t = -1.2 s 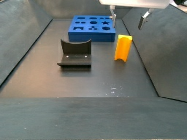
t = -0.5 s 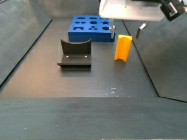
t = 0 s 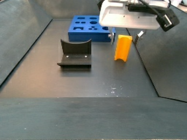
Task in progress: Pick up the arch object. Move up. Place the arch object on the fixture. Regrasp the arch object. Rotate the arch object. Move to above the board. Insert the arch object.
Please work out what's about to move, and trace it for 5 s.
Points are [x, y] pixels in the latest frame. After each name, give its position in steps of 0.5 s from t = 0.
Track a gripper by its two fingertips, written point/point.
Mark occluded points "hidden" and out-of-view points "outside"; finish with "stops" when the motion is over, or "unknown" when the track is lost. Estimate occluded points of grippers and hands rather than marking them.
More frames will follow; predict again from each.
yellow arch block: [123, 48] [125, 47] [129, 38] [133, 28] [137, 16] [142, 4] hidden hidden hidden hidden hidden
gripper: [113, 44]/[134, 45] [119, 45]/[128, 45] [122, 37]/[132, 37] [126, 26]/[137, 27] [130, 14]/[142, 15] outside outside outside outside outside outside

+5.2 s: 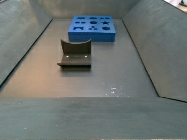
yellow arch block: hidden hidden hidden hidden [88, 0] [83, 2] [79, 6] [75, 10] [73, 17] [76, 18] [78, 18]
gripper: outside outside outside outside outside outside [75, 2]/[83, 3] [71, 8]/[79, 9] [69, 16]/[77, 16] [73, 15]/[81, 15] [74, 17]/[81, 17]

